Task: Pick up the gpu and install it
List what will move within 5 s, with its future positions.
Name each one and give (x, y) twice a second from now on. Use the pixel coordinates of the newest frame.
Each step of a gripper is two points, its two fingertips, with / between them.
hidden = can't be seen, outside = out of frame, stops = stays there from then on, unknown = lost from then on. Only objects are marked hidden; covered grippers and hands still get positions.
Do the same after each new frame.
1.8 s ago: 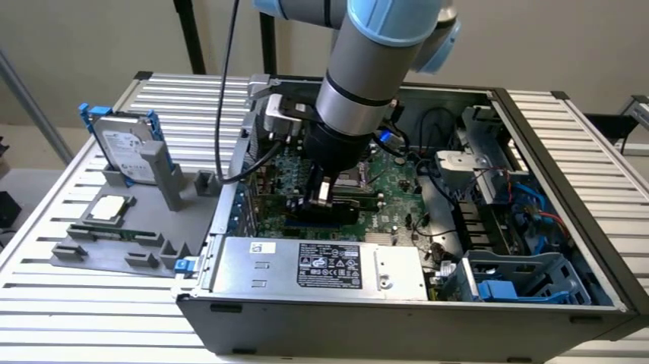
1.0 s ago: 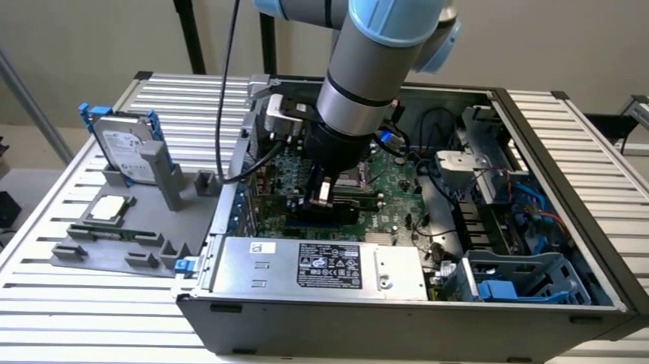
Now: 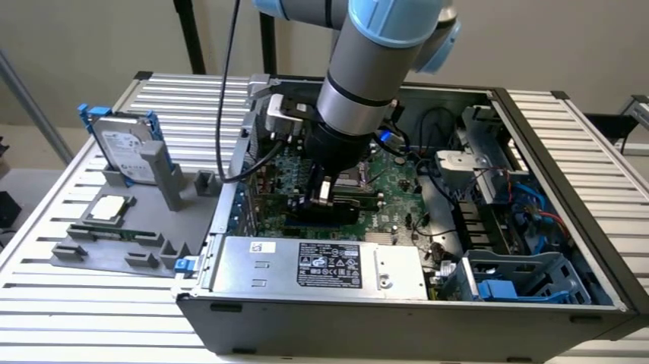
gripper: (309, 204)/(308, 212) (308, 204)/(308, 212) (308, 204)/(307, 213) (308, 205)/(307, 213) (308, 200)/(307, 212) (308, 190)/(307, 202) (308, 183)/(307, 195) (308, 189)/(308, 189) (307, 192)/(307, 193) stops

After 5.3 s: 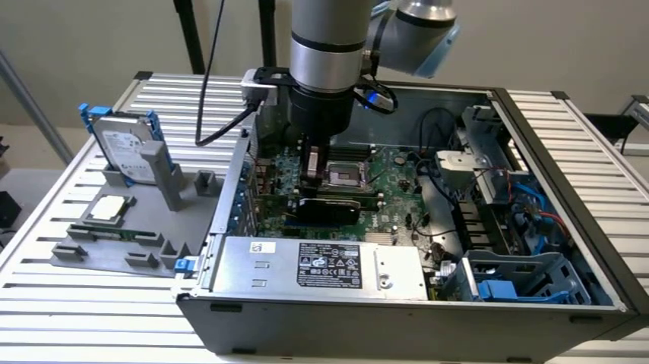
gripper: (310, 194)/(310, 194) (310, 195)/(310, 196) (310, 198)/(310, 198) (309, 200)/(309, 200) (309, 193)/(309, 193) (302, 191)/(301, 192) (290, 190)/(290, 191) (278, 189)/(278, 189) (268, 187)/(267, 188) (260, 186)/(260, 186) (258, 186)/(257, 186)

